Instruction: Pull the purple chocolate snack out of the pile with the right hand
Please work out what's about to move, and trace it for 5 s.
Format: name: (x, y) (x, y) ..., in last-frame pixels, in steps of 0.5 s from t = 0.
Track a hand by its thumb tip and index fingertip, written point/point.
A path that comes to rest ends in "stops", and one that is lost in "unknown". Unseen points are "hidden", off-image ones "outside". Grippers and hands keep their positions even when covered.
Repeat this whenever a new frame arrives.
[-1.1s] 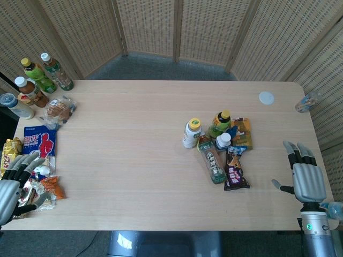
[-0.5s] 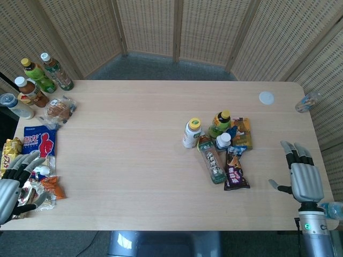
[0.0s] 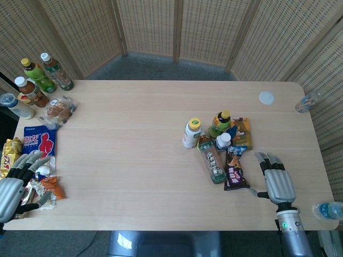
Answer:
purple chocolate snack bag: (235, 169) (235, 169) (235, 169) (237, 167) (244, 162) (248, 161) (248, 161) (248, 161) (249, 163) (260, 156) (267, 138)
orange snack packet: (241, 134) (241, 134) (241, 134) (241, 132) (240, 127) stops
left robot hand: (51, 192)/(50, 157) (50, 192)/(48, 158) (49, 192)/(47, 159) (49, 192)/(46, 159) (48, 192)/(46, 159) (48, 192)/(46, 159) (47, 192)/(44, 159) stops
right robot hand: (251, 189)/(256, 153) (241, 189)/(244, 153) (235, 186)/(239, 152) (238, 180)/(244, 148) (256, 170)/(267, 139) (259, 171)/(270, 139) (252, 169)/(258, 141) (251, 162)/(250, 139) (252, 165)/(251, 151) (265, 159)/(261, 145) (270, 151)/(270, 126)

